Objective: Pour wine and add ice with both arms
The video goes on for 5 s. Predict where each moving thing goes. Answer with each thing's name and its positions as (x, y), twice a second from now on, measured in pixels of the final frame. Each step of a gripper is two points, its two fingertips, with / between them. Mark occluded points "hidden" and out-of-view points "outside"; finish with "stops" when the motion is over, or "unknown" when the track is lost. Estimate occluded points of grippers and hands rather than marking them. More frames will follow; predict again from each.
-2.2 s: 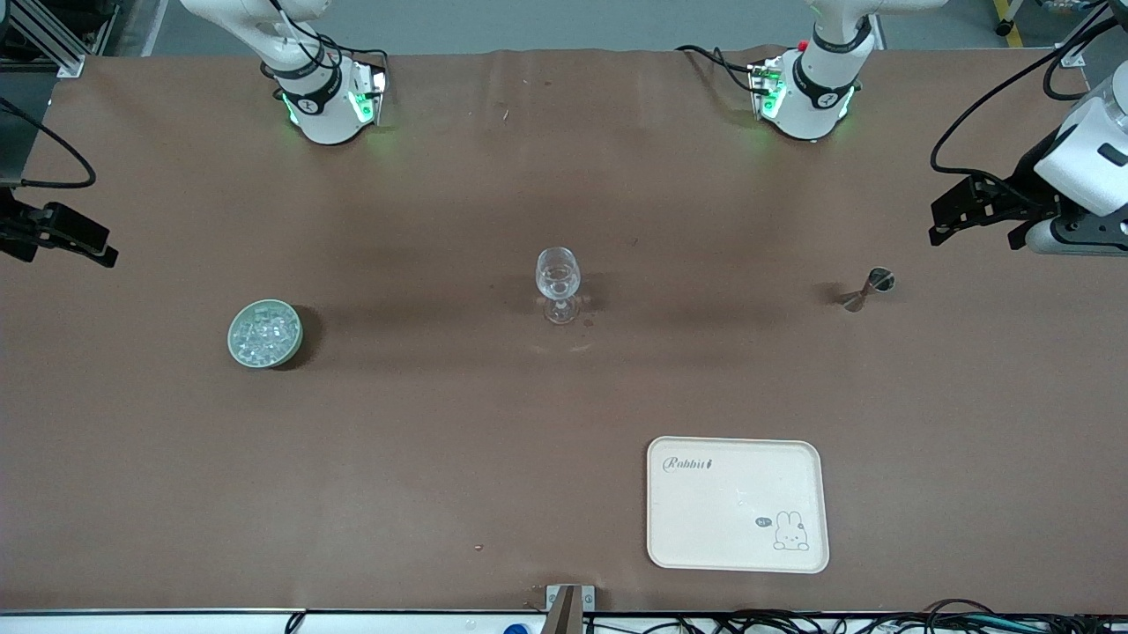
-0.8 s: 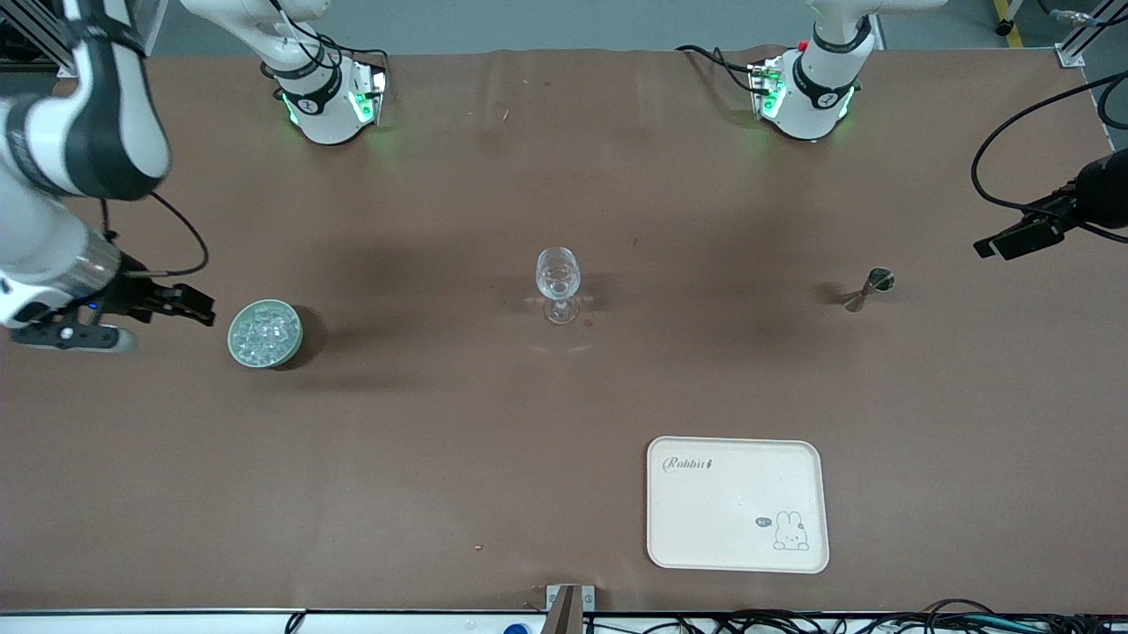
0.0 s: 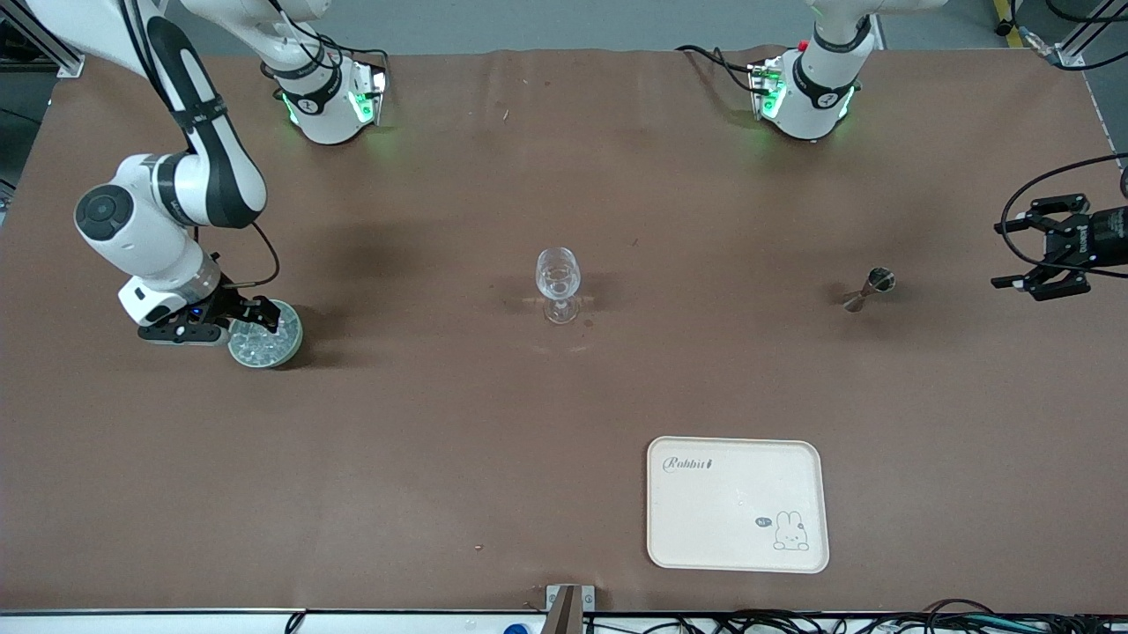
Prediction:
metal jigger: (869, 291) (869, 291) (869, 291) (869, 291) (869, 291) (870, 290) (874, 287) (879, 283) (887, 281) (853, 281) (758, 273)
robot's left gripper: (992, 283)/(993, 233) (956, 289)/(950, 244) (915, 298)/(904, 257) (894, 304)/(880, 265) (874, 306)/(862, 270) (871, 308)/(859, 274) (864, 296)/(860, 285) (869, 292)/(865, 283) (889, 295)/(886, 285) (870, 293)/(868, 282) (751, 283)/(750, 272)
robot's right gripper: (226, 327)/(271, 328) (244, 331)/(280, 332) (253, 334)/(283, 335) (263, 336)/(275, 337) (253, 336)/(264, 336) (166, 332)/(180, 333) (83, 287)/(99, 290) (68, 236)/(85, 238) stops

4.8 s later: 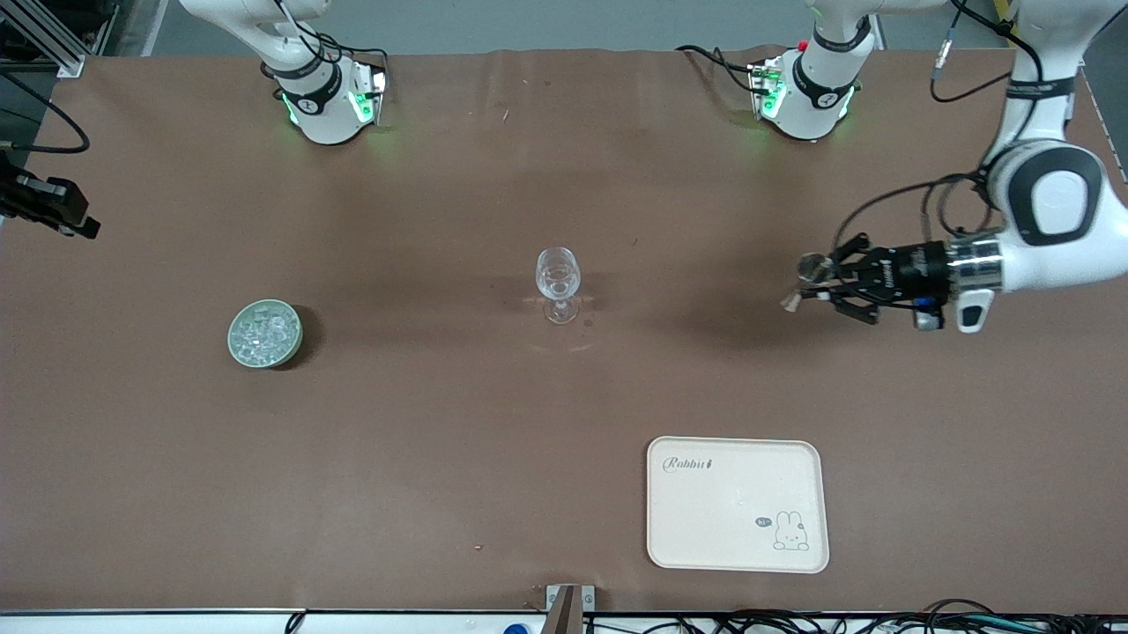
metal jigger: (806, 282) (690, 260) (619, 251) (607, 259) (595, 267) (587, 272) (589, 270) (591, 269) (610, 285) (694, 343) (783, 394)
robot's left gripper: (800, 293)/(798, 281) (690, 274)/(690, 263) (619, 264)/(619, 254) (596, 274)/(596, 264) (587, 280)/(588, 271) (588, 280)/(590, 270) (593, 277)/(596, 268) (594, 279)/(595, 269) (603, 293)/(603, 282) (698, 356)/(694, 345) (794, 411)/(788, 398)
robot's right gripper: (78, 230)/(95, 232) (72, 228)/(89, 231) (74, 229)/(91, 231) (74, 229)/(92, 231) (72, 229)/(89, 231) (72, 230)/(89, 232) (72, 230)/(89, 232) (72, 230)/(89, 232) (106, 225)/(123, 227) (246, 223)/(262, 225) (425, 234)/(440, 238)

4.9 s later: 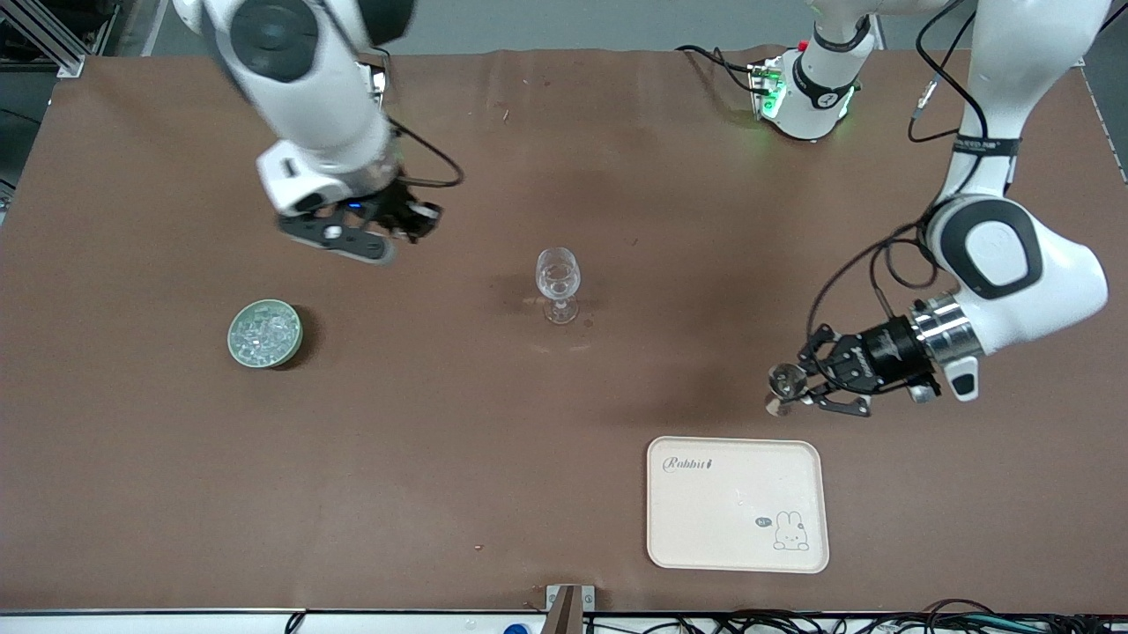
metal jigger: (782, 387) (786, 436) (789, 481) (786, 489) stops
robot's left gripper: (785, 403)/(780, 390) (793, 468)/(787, 456) (787, 492)/(780, 481) (789, 502)/(776, 482) (848, 489)/(822, 438) (882, 453)/(873, 404) (954, 475)/(938, 423) (1037, 440)/(1029, 392) (988, 354)/(1040, 338) (979, 254)/(1050, 253) (968, 239)/(1040, 242)
robot's right gripper: (404, 233)/(418, 237) (519, 245)/(532, 250) (538, 262)/(550, 267) (548, 255)/(560, 260) (541, 254)/(565, 264) (538, 252)/(569, 265) (483, 282)/(535, 304) (214, 302)/(276, 328) (15, 249)/(90, 264) (19, 224)/(95, 231) (21, 225)/(97, 231)

